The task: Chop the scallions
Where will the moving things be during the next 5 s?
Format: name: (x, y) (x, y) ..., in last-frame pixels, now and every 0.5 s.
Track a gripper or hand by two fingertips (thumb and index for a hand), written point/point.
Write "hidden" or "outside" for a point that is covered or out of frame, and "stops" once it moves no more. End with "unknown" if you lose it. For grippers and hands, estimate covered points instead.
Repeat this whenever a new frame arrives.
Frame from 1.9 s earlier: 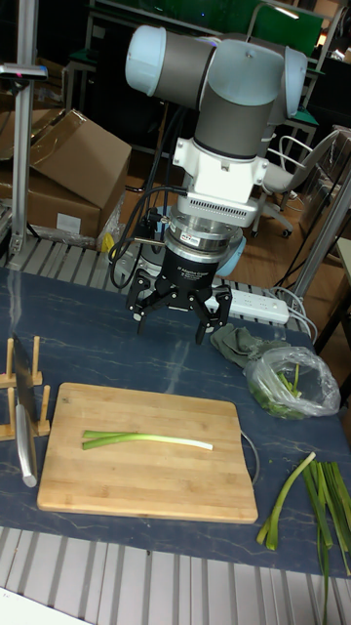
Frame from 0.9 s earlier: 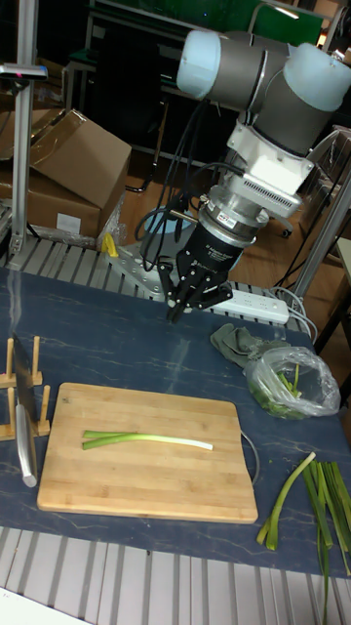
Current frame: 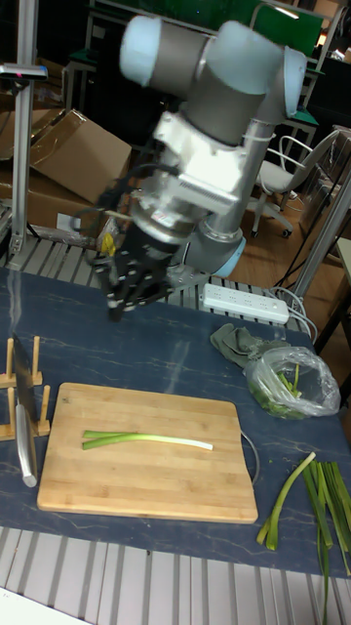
black two-finger gripper: (111, 319)/(117, 321) (71, 331)/(77, 333) (63, 339)/(69, 341) (77, 344)/(83, 346) (91, 349)/(98, 350) (72, 357)/(83, 356) (45, 365)/(62, 363) (18, 373)/(40, 370) (9, 380)/(34, 376) (6, 386)/(32, 383) (9, 390)/(33, 387)

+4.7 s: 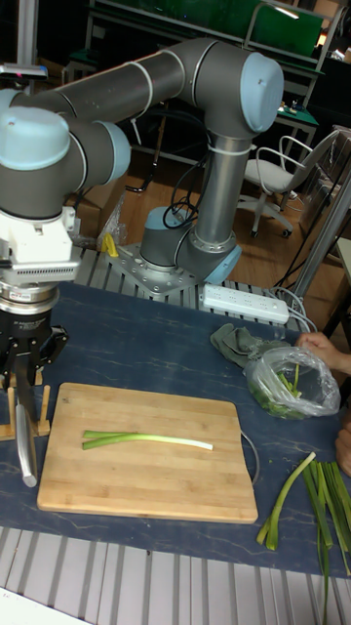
steel kitchen knife: (26, 413) (29, 413) (32, 412) (36, 412) (39, 412) (42, 413) (46, 403) (52, 391) (62, 384) (88, 398) (97, 414)
black two-finger gripper: (5, 389)/(31, 386) (12, 392)/(34, 388) (19, 394)/(38, 391) (26, 397)/(42, 394) (29, 398)/(39, 396) (31, 398)/(37, 398) (35, 386)/(42, 386) (41, 372)/(49, 373) (51, 362)/(59, 363) (78, 372)/(85, 373) (90, 387)/(97, 387)

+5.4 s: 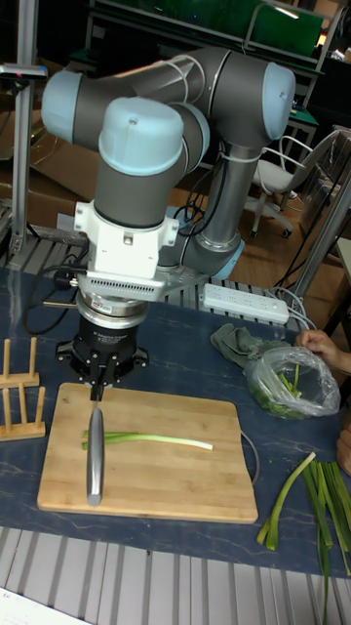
steel kitchen knife: (96, 428) (97, 433) (97, 437) (98, 442) (100, 444) (102, 447) (104, 449) (103, 446) (104, 449) (103, 456) (99, 469)
trimmed scallion: (143, 438) (143, 438) (143, 438) (143, 438) (143, 438) (143, 438) (143, 438) (143, 438) (144, 439) (142, 442) (136, 449)
black two-finger gripper: (93, 400)/(99, 401) (93, 405)/(100, 405) (93, 409)/(100, 410) (94, 414)/(101, 414) (95, 417)/(102, 417) (96, 420)/(103, 420) (97, 422)/(104, 423) (96, 421)/(102, 421) (97, 423)/(103, 424) (95, 431)/(102, 432) (91, 446)/(98, 447)

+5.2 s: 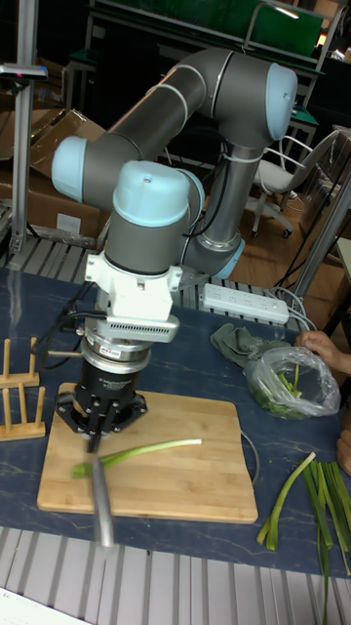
steel kitchen knife: (97, 474) (105, 467) (113, 461) (115, 461) (116, 461) (114, 462) (107, 464) (100, 465) (98, 464) (118, 450) (133, 440)
trimmed scallion: (133, 452) (137, 451) (140, 450) (140, 450) (140, 450) (141, 450) (144, 451) (148, 451) stops
black two-finger gripper: (89, 452)/(96, 453) (97, 442)/(104, 442) (105, 431)/(111, 432) (105, 432)/(112, 432) (105, 433)/(112, 433) (102, 436)/(108, 436) (94, 439)/(101, 439) (86, 443)/(94, 443) (84, 443)/(91, 443) (102, 427)/(109, 427) (117, 416)/(124, 415)

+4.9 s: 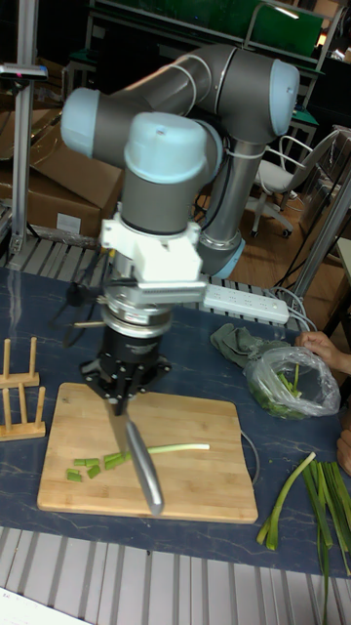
steel kitchen knife: (133, 439) (134, 446) (135, 453) (133, 457) (129, 459) (128, 460) (128, 462) (129, 465) (129, 469) (132, 471) (140, 468)
trimmed scallion: (150, 451) (150, 451) (150, 451) (151, 451) (152, 450) (152, 451) (152, 452) (152, 457) (152, 462) (155, 464) (161, 462)
black two-finger gripper: (117, 415)/(123, 414) (119, 421)/(125, 421) (120, 428)/(127, 427) (119, 432)/(125, 431) (116, 434)/(122, 433) (115, 435)/(121, 434) (115, 436)/(121, 435) (115, 441)/(121, 440) (114, 445)/(121, 444) (117, 447)/(124, 446) (126, 444)/(132, 443)
human hand on the right: (345, 432)/(339, 442) (345, 432)/(339, 442) (345, 432)/(339, 442) (345, 432)/(339, 442) (345, 432)/(339, 442) (345, 432)/(339, 442) (340, 433)/(334, 441) (315, 439)/(309, 439) (290, 445)/(284, 437) (266, 450)/(259, 439) (242, 455)/(232, 447)

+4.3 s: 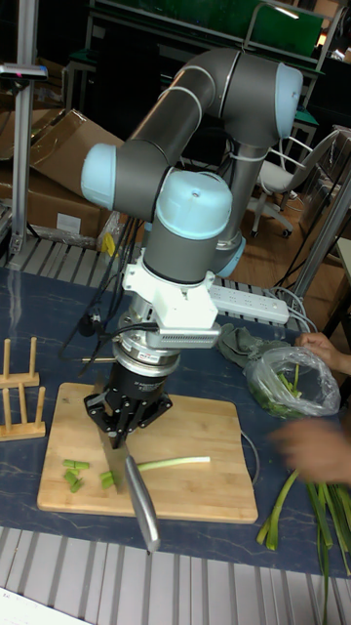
steel kitchen knife: (129, 472) (137, 469) (144, 466) (149, 466) (148, 472) (145, 477) (146, 465) (147, 453) (148, 449) (148, 454) (152, 454)
trimmed scallion: (152, 465) (159, 463) (165, 461) (169, 460) (168, 458) (167, 454) (167, 453) (167, 452) (167, 452) stops
black two-finger gripper: (114, 448)/(121, 447) (123, 445)/(129, 444) (131, 442)/(138, 441) (136, 442)/(143, 441) (135, 449)/(141, 448) (131, 456)/(137, 455) (132, 444)/(139, 443) (134, 433)/(141, 431) (135, 428)/(142, 426) (135, 432)/(142, 431) (139, 432)/(146, 431)
human hand on the right: (275, 449)/(269, 436) (252, 453)/(242, 444) (228, 457)/(216, 452) (214, 460)/(200, 457) (214, 460)/(200, 457) (223, 458)/(209, 455) (271, 455)/(260, 455) (319, 451)/(312, 456) (347, 449)/(342, 457) stops

